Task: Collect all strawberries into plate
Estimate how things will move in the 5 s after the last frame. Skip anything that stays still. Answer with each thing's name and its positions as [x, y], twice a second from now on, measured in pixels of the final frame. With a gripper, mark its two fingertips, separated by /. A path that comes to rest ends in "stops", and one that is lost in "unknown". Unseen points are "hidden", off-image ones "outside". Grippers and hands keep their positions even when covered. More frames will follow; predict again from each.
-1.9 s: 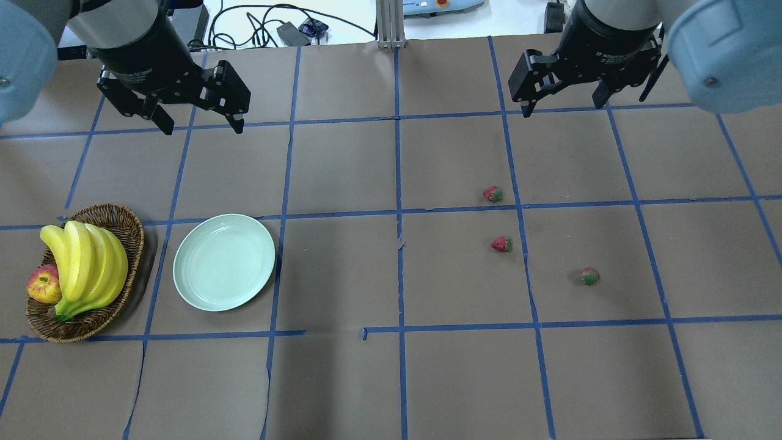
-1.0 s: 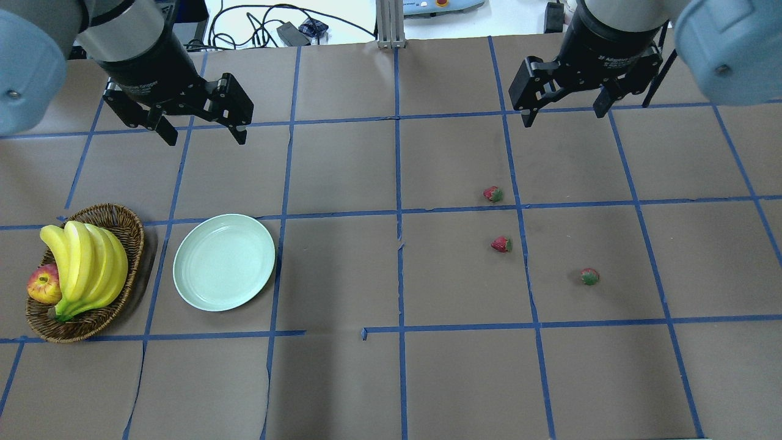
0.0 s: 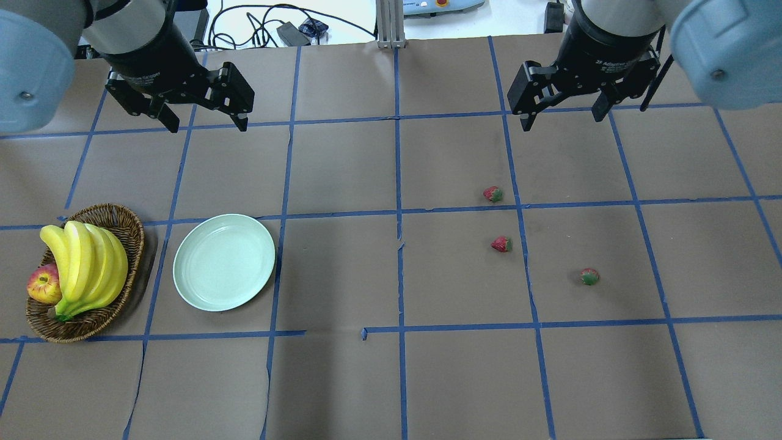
red strawberry: [589, 276] [589, 276] [589, 276] [589, 276] [589, 276] [589, 276] [589, 276] [565, 236] [537, 197] [453, 209] [384, 242]
robot's left gripper: [179, 128]/[243, 126] [180, 132]/[243, 130] [183, 143]/[245, 141] [184, 147]/[247, 145] stops
robot's right gripper: [527, 126]/[592, 118] [530, 131]/[593, 123] [566, 177]/[621, 173] [562, 239]/[610, 233] [564, 269]/[608, 262] [566, 276]/[607, 270] [580, 275]/[596, 272] [580, 240]/[596, 237] [526, 197]/[542, 195] [437, 208]/[454, 209] [379, 241]/[395, 241]

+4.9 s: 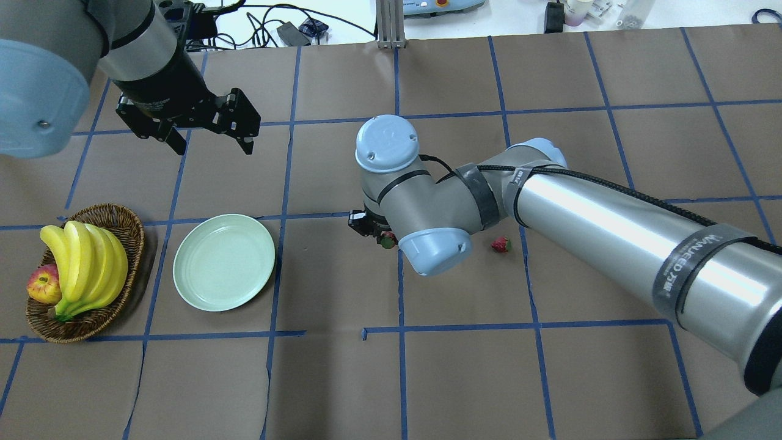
red strawberry: [386, 240] [376, 259] [387, 280] [387, 279] [387, 279] [386, 279] [386, 279] [386, 279] hidden hidden hidden
red strawberry: hidden hidden hidden hidden hidden [492, 194] [478, 179] [402, 203] [356, 234] [345, 255] [345, 257]
robot's right gripper: [383, 237]/[399, 238] [360, 250]/[386, 251] [386, 228]/[430, 229] [459, 201]/[502, 199] [477, 198]/[519, 194] [485, 200]/[510, 198] [478, 183]/[492, 183] [400, 200]/[415, 202] [347, 253]/[362, 254] [333, 255]/[371, 257] [407, 214]/[450, 216]

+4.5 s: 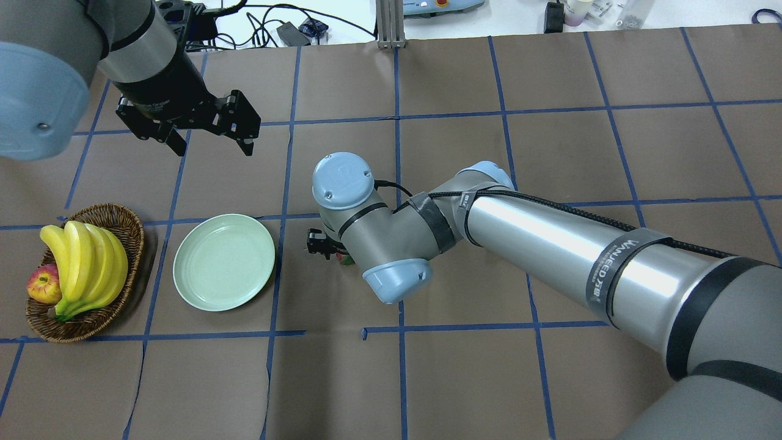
red strawberry: hidden hidden hidden [494, 240] [466, 223] [437, 208] [396, 230] [380, 243] stops
robot's right gripper: [334, 253]/[373, 255] [413, 213]/[455, 214] [481, 230]/[525, 226] [489, 241]/[524, 237] [490, 234]/[506, 233] [427, 205]/[444, 208] [381, 234]/[397, 236] [366, 231]/[402, 235] [433, 208]/[477, 206] [543, 190]/[588, 182] [570, 137]/[623, 132]

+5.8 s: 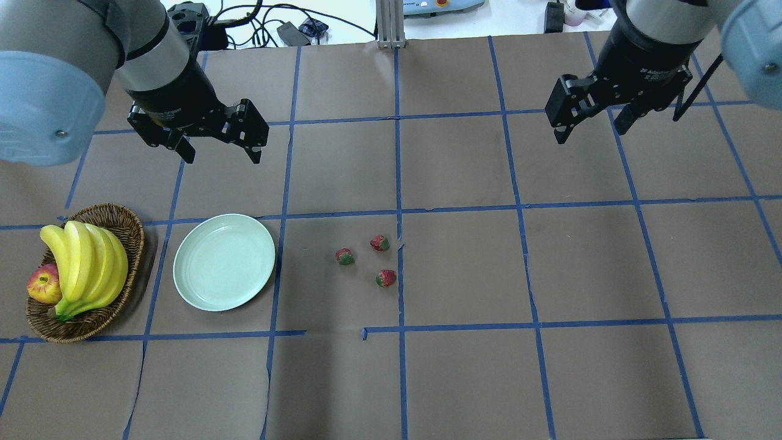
red strawberry: [345, 257] [345, 257] [345, 257] [345, 257] [345, 257] [345, 257] [345, 257] [345, 257] [342, 255] [324, 246] [272, 230]
robot's left gripper: [195, 159]/[256, 158] [196, 159]/[257, 158] [195, 159]/[256, 158] [197, 159]/[257, 158] [199, 160]/[260, 159] [235, 176]/[291, 178] [288, 222]/[337, 220] [313, 248]/[355, 248] [325, 256]/[357, 256] [325, 246]/[340, 246] [258, 232]/[274, 234]
robot's right gripper: [559, 138]/[616, 130] [550, 158]/[613, 148] [554, 163]/[617, 154] [561, 161]/[625, 150] [554, 144]/[617, 133] stops

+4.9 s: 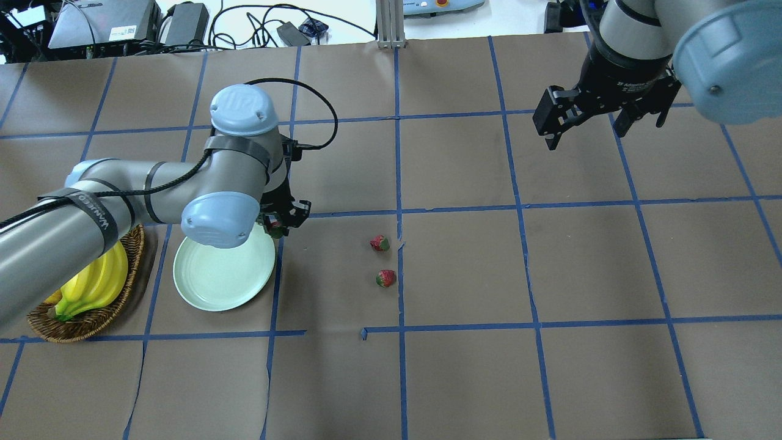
red strawberry: [275, 229] [250, 241] [240, 240] [240, 231] [240, 231] [240, 231] [240, 231] [240, 231] hidden hidden hidden
red strawberry: [380, 243] [380, 243] [380, 243] [380, 243] [380, 243] [380, 243] [356, 240] [277, 236] [244, 264] [246, 274] [238, 280]
robot's left gripper: [269, 231]/[284, 232] [227, 249]/[244, 252] [242, 234]/[288, 237] [319, 228]/[364, 220] [352, 235]/[394, 228] [362, 245]/[393, 240] [359, 241]/[376, 239] [267, 237]/[284, 237] [230, 262]/[253, 264] [263, 249]/[310, 247] [343, 258]/[389, 255]

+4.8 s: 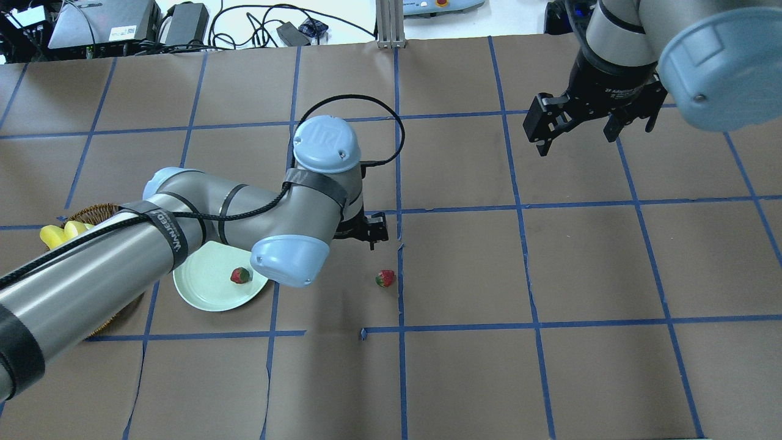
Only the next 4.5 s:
red strawberry: [386, 279] [386, 279] [385, 279] [347, 255] [274, 248] [234, 260] [217, 272] [211, 276] stops
robot's left gripper: [321, 249]/[367, 245] [358, 271]/[402, 268] [370, 279]/[396, 278] [352, 257]/[369, 257] [259, 244]/[276, 245] [229, 253]/[257, 256] [204, 196]/[254, 199] [222, 142]/[277, 139] [232, 126]/[293, 125] [214, 139]/[277, 140]
robot's right gripper: [543, 150]/[606, 137] [543, 150]/[605, 137] [543, 150]/[605, 137] [543, 150]/[605, 137] [543, 150]/[605, 138] [543, 149]/[605, 137] [543, 150]/[605, 137] [542, 150]/[605, 137] [523, 147]/[586, 133] [527, 125]/[592, 110]

